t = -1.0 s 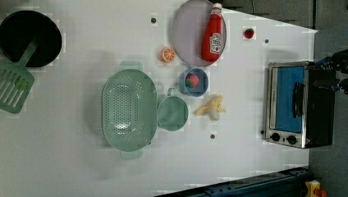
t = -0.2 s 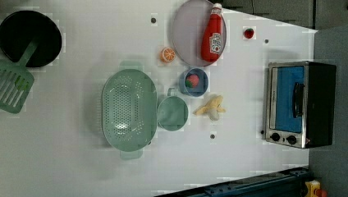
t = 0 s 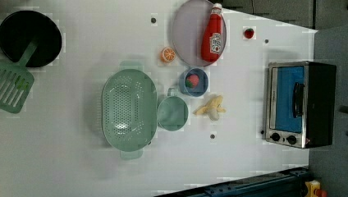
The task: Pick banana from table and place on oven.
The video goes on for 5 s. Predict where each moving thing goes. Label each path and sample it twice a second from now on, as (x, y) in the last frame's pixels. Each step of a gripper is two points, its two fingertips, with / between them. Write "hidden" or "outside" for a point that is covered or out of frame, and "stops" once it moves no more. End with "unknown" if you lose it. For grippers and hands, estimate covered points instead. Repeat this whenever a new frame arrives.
peeled toy banana: (211, 108) (211, 108) (211, 108) (211, 109) (216, 108) (226, 106) (248, 106) (305, 114) (336, 116) (337, 112) (334, 112)
black robot gripper: (338, 110)/(346, 131) (260, 98)/(274, 117) (227, 101)/(242, 116) (213, 105)/(227, 119) (210, 106)/(223, 118) (220, 105)/(231, 113) (242, 105)/(251, 111) (300, 112)/(308, 117) (331, 113)/(340, 118) (332, 110)/(341, 115) (333, 109)/(342, 117)

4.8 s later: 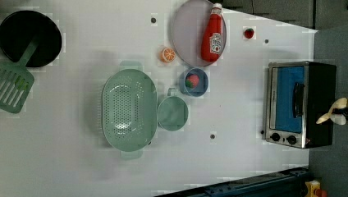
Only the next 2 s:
peeled toy banana: (336, 112) (332, 112) (328, 113) stops
black robot gripper: (332, 111)/(341, 116) (336, 106)/(345, 118) (340, 101)/(346, 120) (343, 102)/(346, 121) outside

